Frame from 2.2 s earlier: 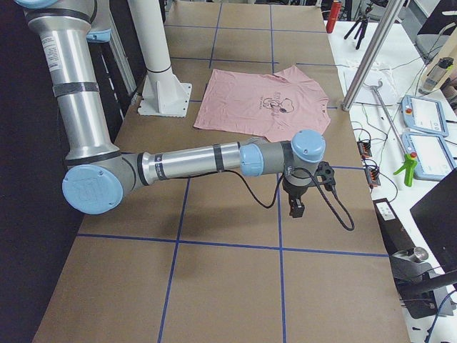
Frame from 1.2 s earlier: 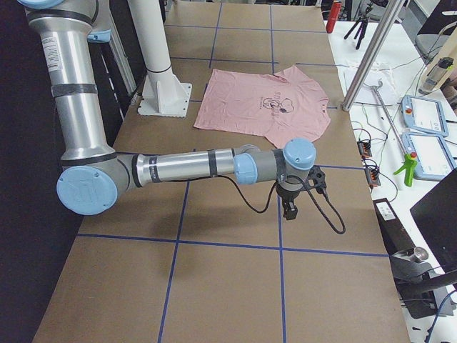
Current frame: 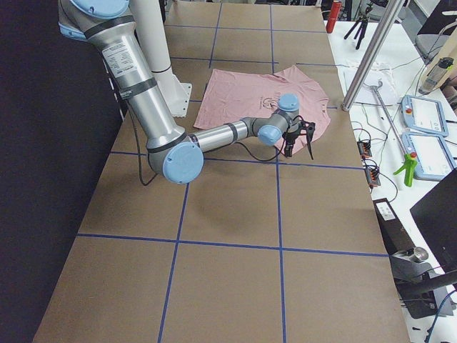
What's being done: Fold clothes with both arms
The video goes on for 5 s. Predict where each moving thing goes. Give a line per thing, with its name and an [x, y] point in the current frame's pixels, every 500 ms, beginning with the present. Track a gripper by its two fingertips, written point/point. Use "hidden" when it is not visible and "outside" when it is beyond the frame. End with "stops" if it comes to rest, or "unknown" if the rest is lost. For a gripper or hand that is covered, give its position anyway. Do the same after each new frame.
robot's left gripper: outside outside outside outside outside outside outside outside outside [272, 7]/[269, 9] [282, 37]/[282, 41]
robot's right gripper: [293, 144]/[290, 156] [293, 149]/[290, 159] [293, 151]/[290, 161] [292, 152]/[289, 160] [290, 153]/[288, 157] [290, 145]/[290, 145] [297, 124]/[296, 125] [299, 118]/[298, 122] [299, 106]/[296, 119] [299, 103]/[296, 119] [289, 111]/[287, 129]

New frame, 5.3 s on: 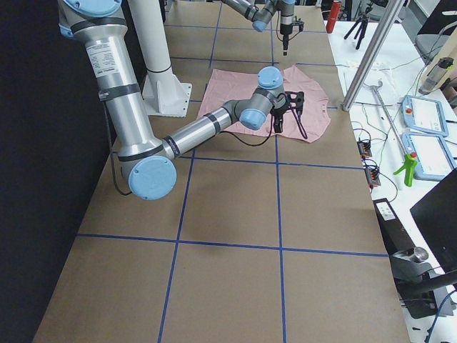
robot's left gripper: [285, 52]/[285, 57] [287, 63]/[286, 68] [289, 65]/[288, 70] [293, 65]/[292, 69] [294, 67]/[293, 70] [295, 69]/[295, 69] [297, 75]/[297, 75] [292, 87]/[292, 87] [295, 87]/[295, 88] [284, 75]/[285, 78] [276, 70]/[277, 72]
robot's right gripper: [283, 112]/[281, 131] [280, 113]/[278, 132] [280, 114]/[278, 132] [281, 115]/[278, 134] [280, 116]/[278, 135] [280, 116]/[278, 134] [279, 116]/[277, 134] [278, 116]/[276, 134] [276, 115]/[274, 133] [262, 102]/[258, 119] [228, 103]/[220, 116]

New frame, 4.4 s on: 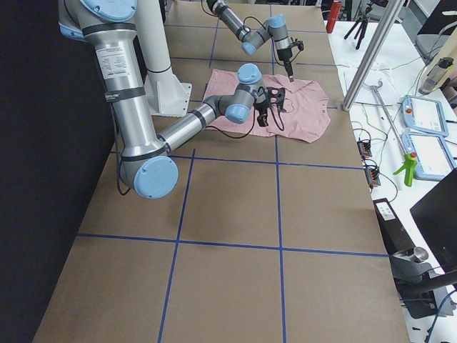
robot's left gripper: [290, 79]/[291, 82] [277, 70]/[277, 72] [276, 70]/[276, 72] [276, 69]/[277, 72] [276, 69]/[277, 72] [276, 69]/[277, 72] [276, 69]/[277, 71] [259, 68]/[260, 70] [232, 69]/[234, 73] [222, 66]/[224, 71] [216, 69]/[218, 73]
robot's right gripper: [269, 107]/[265, 124] [238, 100]/[231, 115] [211, 111]/[202, 121] [205, 117]/[196, 126] [201, 120]/[194, 127] [200, 122]/[193, 128] [197, 124]/[196, 125] [197, 120]/[197, 120] stops

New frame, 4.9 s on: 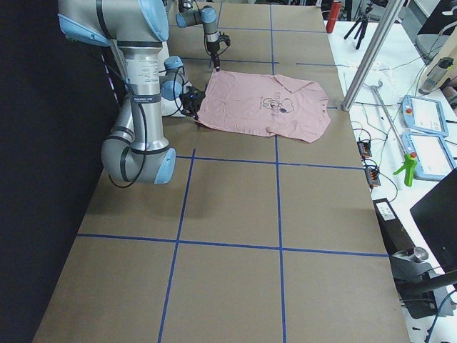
pink T-shirt: [263, 106] [263, 106] [263, 106] [263, 105] [262, 104] [257, 102] [261, 103] [270, 105] [277, 106] [282, 107] [284, 107]
robot's left gripper: [217, 68]/[218, 72] [216, 69]/[217, 73] [214, 70]/[215, 74] [214, 72]/[214, 72] [212, 68]/[212, 68] [201, 57]/[201, 57] [215, 57]/[215, 57] [255, 65]/[255, 65] [284, 69]/[284, 69] [296, 70]/[296, 70] [300, 72]/[300, 72]
robot's right gripper: [197, 120]/[197, 120] [197, 120]/[197, 120] [197, 120]/[197, 120] [197, 120]/[197, 120] [197, 119]/[196, 119] [190, 117]/[190, 117] [213, 111]/[213, 111] [260, 124]/[260, 124] [295, 133]/[294, 133] [307, 133]/[307, 133] [307, 134]/[306, 135]

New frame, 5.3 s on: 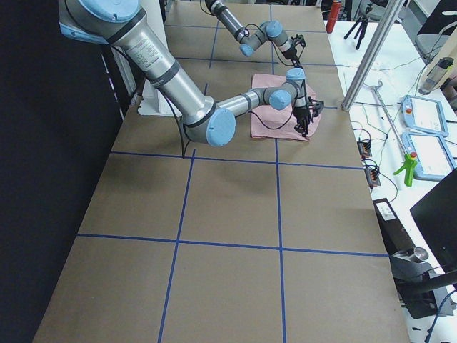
pink T-shirt: [284, 107] [284, 107] [284, 107] [284, 107] [284, 107] [284, 107] [282, 108] [279, 110] [261, 115] [236, 121] [229, 122]
robot's left gripper: [302, 70]/[302, 72] [300, 70]/[301, 73] [299, 70]/[299, 73] [299, 70]/[299, 73] [299, 70]/[299, 73] [298, 70]/[299, 73] [297, 70]/[298, 73] [298, 69]/[298, 72] [291, 68]/[292, 70] [275, 68]/[276, 70] [253, 70]/[254, 73]
robot's right gripper: [306, 135]/[305, 136] [300, 123]/[295, 132] [265, 125]/[258, 134] [255, 129]/[248, 138] [254, 131]/[248, 139] [253, 132]/[249, 139] [253, 135]/[253, 135] [251, 133]/[251, 133] [212, 122]/[212, 123] [176, 119]/[175, 120] [203, 109]/[195, 118]

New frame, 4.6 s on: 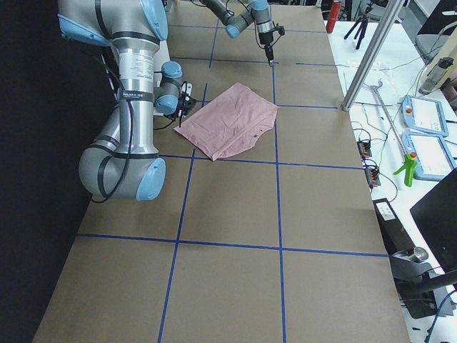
pink T-shirt: [229, 122] [229, 122] [229, 122] [229, 122] [229, 122] [230, 122] [234, 118] [243, 112] [255, 106] [266, 99] [266, 99]
robot's left gripper: [271, 66]/[272, 68] [247, 74]/[249, 77] [239, 80]/[240, 84] [239, 82]/[240, 86] [238, 84]/[239, 87] [237, 85]/[238, 86] [247, 79]/[247, 80] [275, 73]/[275, 73] [302, 74]/[302, 74] [299, 68]/[300, 69] [295, 64]/[295, 65]
robot's right gripper: [177, 118]/[175, 120] [213, 106]/[202, 118] [229, 109]/[218, 123] [232, 111]/[220, 125] [232, 112]/[220, 126] [232, 113]/[220, 126] [232, 113]/[220, 126] [232, 113]/[221, 126] [234, 111]/[222, 124] [236, 105]/[226, 118] [231, 101]/[221, 113]

